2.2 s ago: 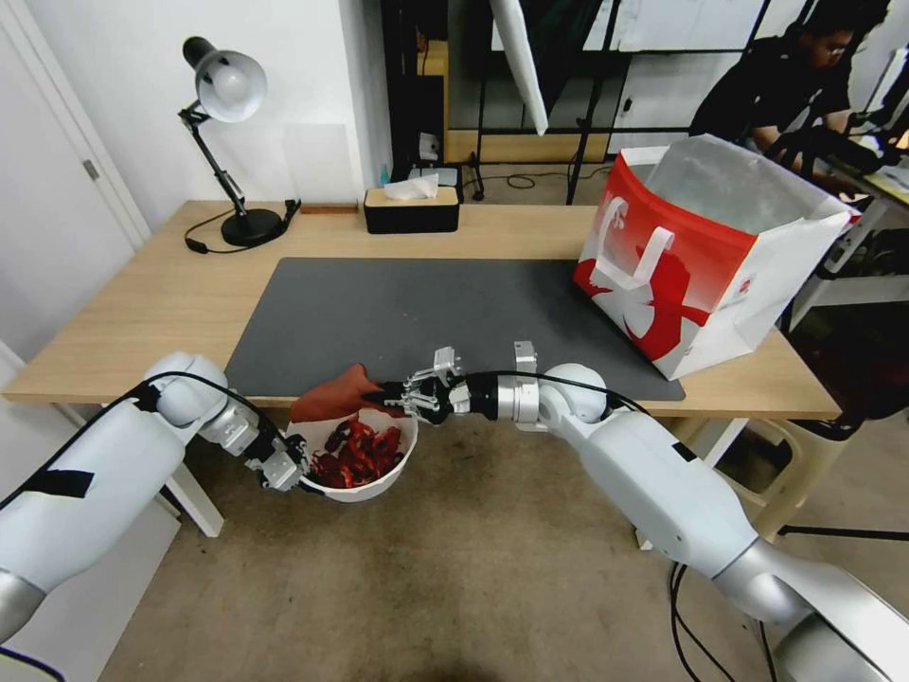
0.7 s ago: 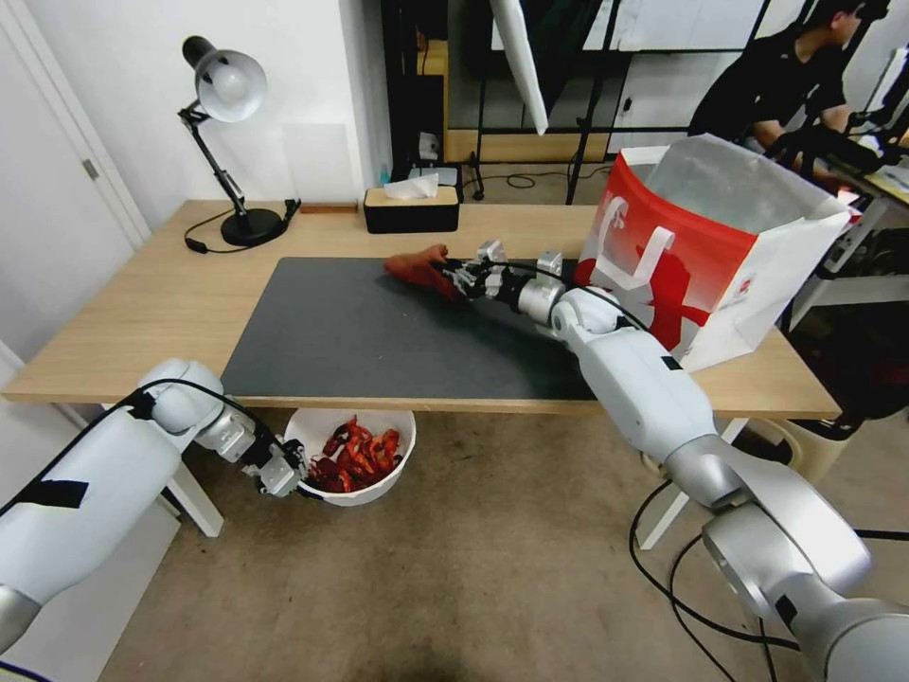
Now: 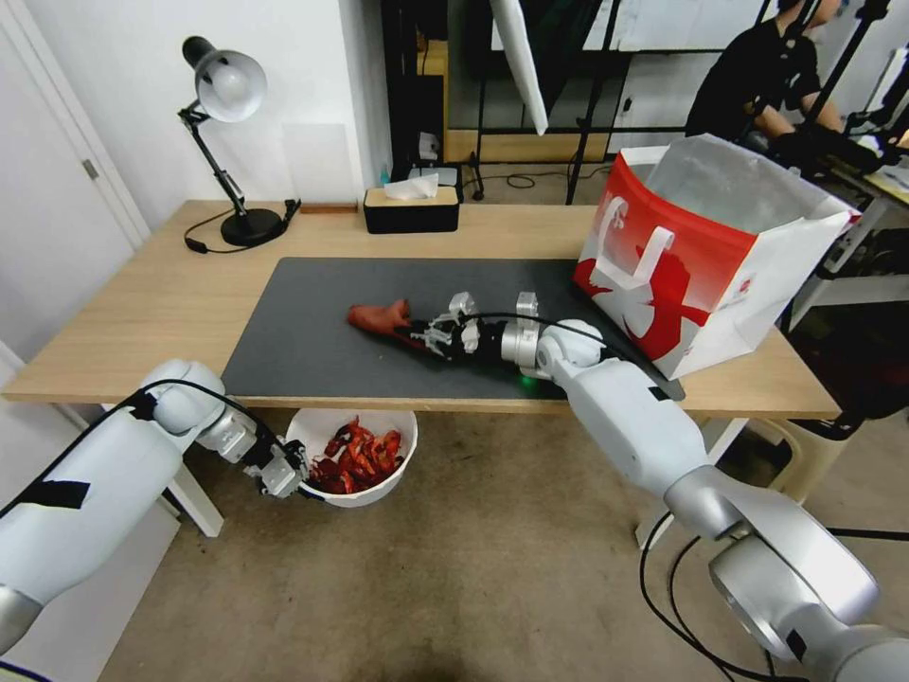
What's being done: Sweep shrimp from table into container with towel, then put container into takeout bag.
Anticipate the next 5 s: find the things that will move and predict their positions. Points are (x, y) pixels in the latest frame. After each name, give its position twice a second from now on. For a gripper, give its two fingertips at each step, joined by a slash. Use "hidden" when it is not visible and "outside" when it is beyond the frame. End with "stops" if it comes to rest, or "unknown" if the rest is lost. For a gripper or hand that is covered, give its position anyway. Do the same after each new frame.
reddish-brown towel: (386, 323) (356, 357) (342, 386) (339, 407) (394, 352) (465, 279) (536, 299) (551, 328) (549, 336) stops
white container with shrimp: (351, 449) (347, 449) (345, 448) (344, 448) (345, 449) (346, 451) (347, 454) (347, 456) (349, 458) (349, 461) (350, 470)
robot's left gripper: (321, 495)/(321, 495) (317, 497)/(317, 497) (315, 495)/(315, 495) (315, 496)/(315, 496) (315, 496)/(315, 496) (316, 500)/(315, 500) (315, 504)/(315, 504) (318, 504)/(318, 504) (318, 508)/(317, 508) (320, 511)/(320, 511) (320, 521)/(320, 522)
robot's right gripper: (401, 328)/(400, 329) (377, 350)/(377, 351) (366, 391)/(365, 392) (359, 401)/(359, 402) (371, 354)/(371, 355) (470, 253)/(468, 253) (544, 272)/(542, 272) (579, 314)/(545, 316) (609, 314)/(547, 317) (633, 323)/(564, 326) (651, 409)/(579, 408)

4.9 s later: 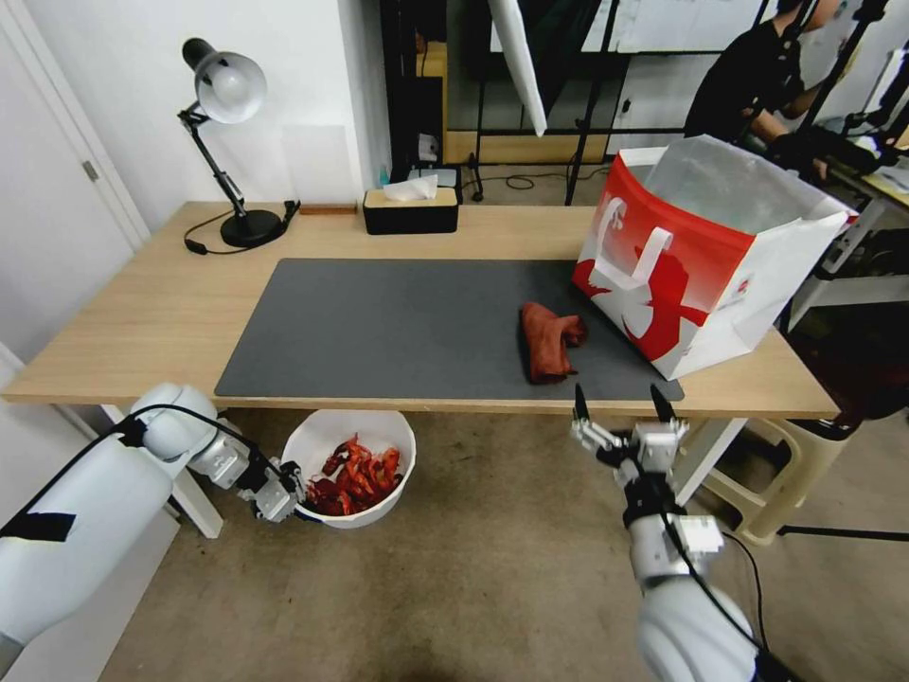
white container with shrimp: (348, 466) (359, 486) (371, 521) (389, 484) (407, 447) (427, 388) (448, 314) (488, 229) (553, 170) (623, 106) (712, 67)
robot's left gripper: (319, 519)/(318, 519) (327, 546)/(327, 547) (337, 585)/(337, 585) (348, 582)/(347, 582) (379, 547)/(379, 547) (406, 463)/(406, 464) (430, 378)/(430, 379) (475, 312)/(475, 313) (549, 255)/(549, 255) (618, 186)/(618, 187) (701, 156)/(701, 156)
robot's right gripper: (652, 397)/(580, 397) (634, 454)/(563, 454) (644, 456)/(572, 456) (653, 464)/(581, 463) (656, 465)/(584, 463) (652, 468)/(581, 466) (647, 469)/(576, 466) (653, 468)/(581, 465) (643, 472)/(572, 470) (635, 479)/(565, 478) (635, 481)/(565, 479)

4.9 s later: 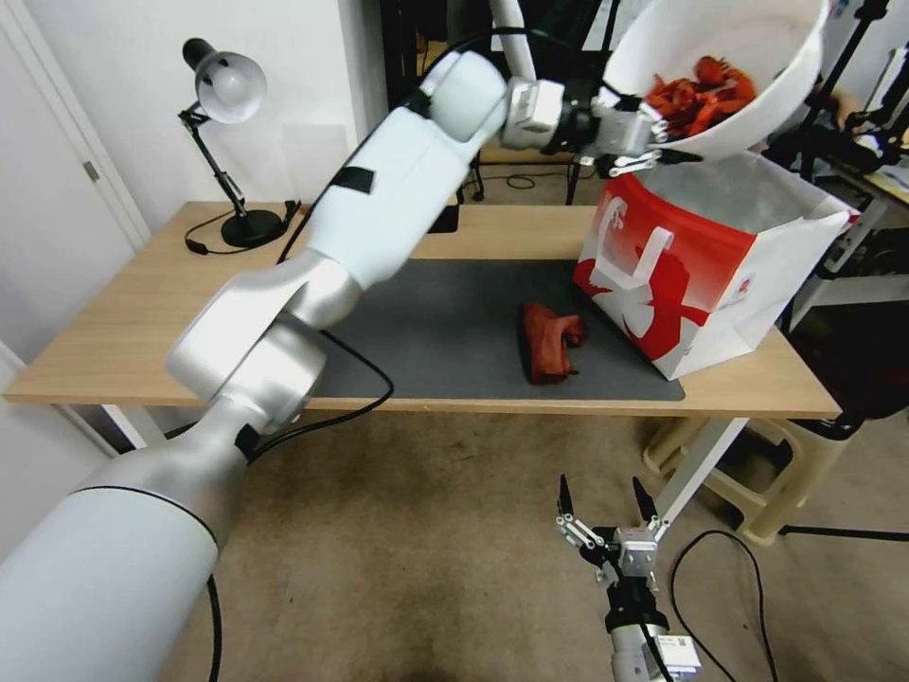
white container with shrimp: (714, 65) (703, 74) (697, 85) (713, 116) (696, 155) (679, 212) (675, 253) stops
robot's left gripper: (705, 156)/(704, 157) (681, 162)/(681, 162) (684, 178)/(683, 179) (695, 208)/(695, 208) (694, 210)/(691, 216) (703, 183)/(682, 231) (719, 108)/(714, 191) (634, 110)/(689, 158) (513, 169)/(576, 189) (383, 283)/(445, 298) (334, 335)/(398, 347)
robot's right gripper: (634, 481)/(565, 478) (634, 484)/(565, 482) (633, 485)/(564, 482) (632, 484)/(564, 482) (632, 484)/(564, 481) (631, 485)/(564, 483) (630, 485)/(563, 483) (632, 486)/(564, 484) (636, 482)/(567, 480) (672, 461)/(597, 456) (687, 449)/(610, 443)

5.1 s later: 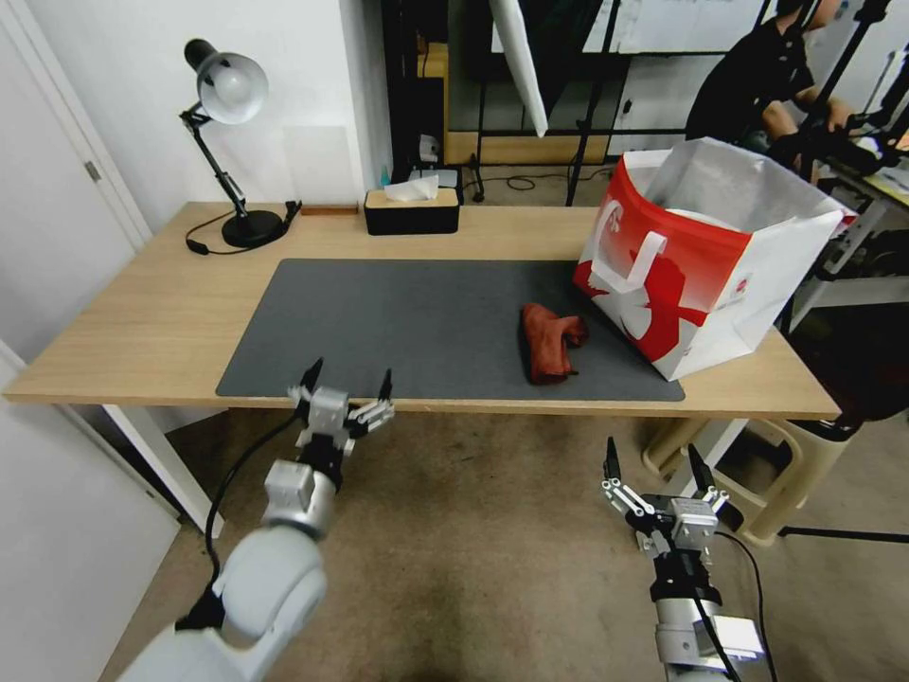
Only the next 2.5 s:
robot's left gripper: (323, 362)/(388, 372) (301, 401)/(368, 404) (305, 411)/(372, 413) stops
robot's right gripper: (690, 447)/(612, 441) (671, 438)/(599, 435) (652, 431)/(583, 431) stops

